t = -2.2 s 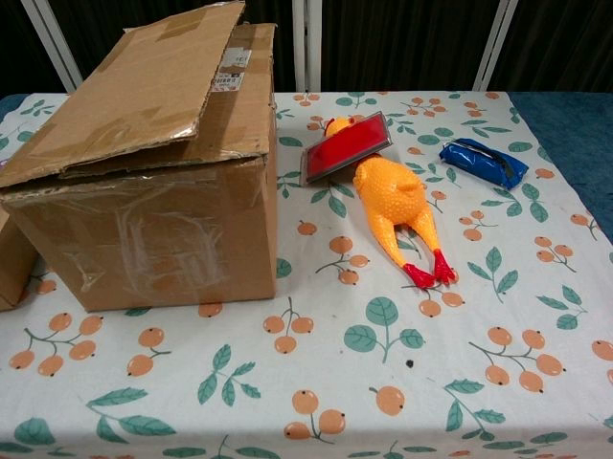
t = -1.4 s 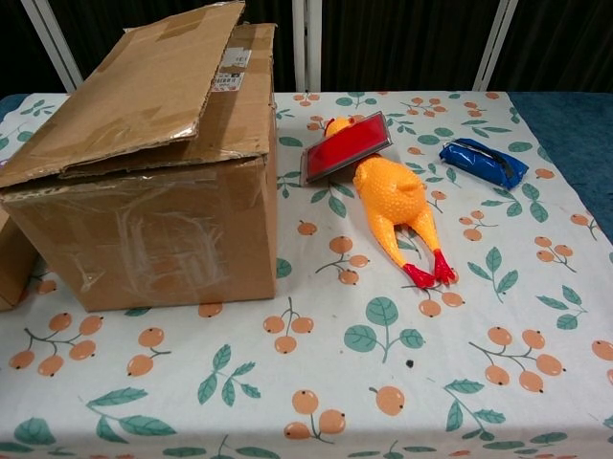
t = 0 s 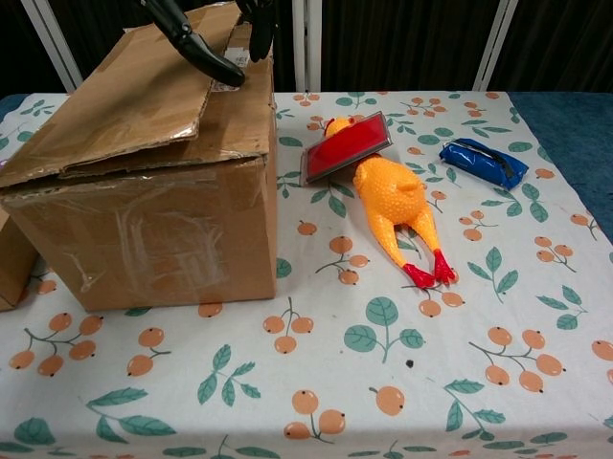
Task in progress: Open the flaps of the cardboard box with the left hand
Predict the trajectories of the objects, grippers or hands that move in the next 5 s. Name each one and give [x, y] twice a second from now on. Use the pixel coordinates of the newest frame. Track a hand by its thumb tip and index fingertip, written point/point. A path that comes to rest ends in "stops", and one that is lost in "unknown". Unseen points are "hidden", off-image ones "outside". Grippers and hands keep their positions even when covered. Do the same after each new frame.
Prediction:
black five-fingered robot hand: [240, 80]/[257, 58] [219, 46]/[224, 24] outside outside outside outside [38, 119]/[84, 35] [84, 128]/[131, 43] outside outside outside

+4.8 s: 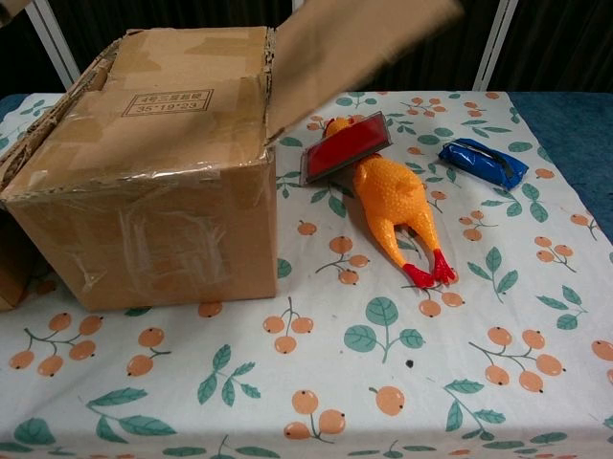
large cardboard box: [156, 166] [157, 170] [157, 170] [157, 170] [159, 170] [164, 173] [170, 182] [171, 189] [171, 199] stops
black five-fingered robot hand: outside outside outside [187, 60]/[173, 76] [188, 79]/[169, 90] outside outside [180, 65]/[108, 127] [167, 55]/[124, 86] [93, 53]/[85, 10] [162, 119]/[169, 17]

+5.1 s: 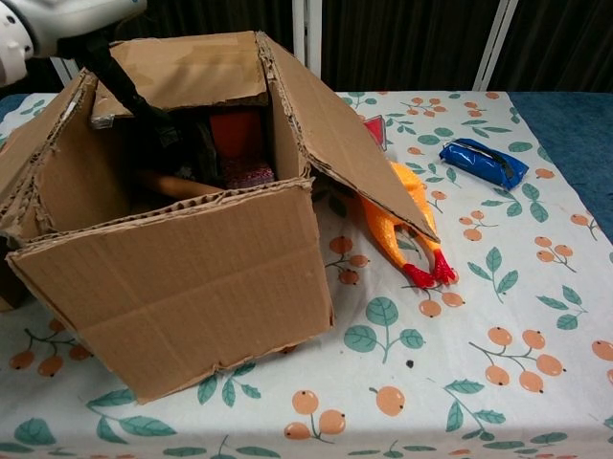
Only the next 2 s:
large cardboard box: [171, 201] [171, 201] [160, 187] stops
black five-fingered robot hand: [172, 129]/[182, 19] [154, 133]/[203, 16] [135, 61]/[160, 2] outside outside

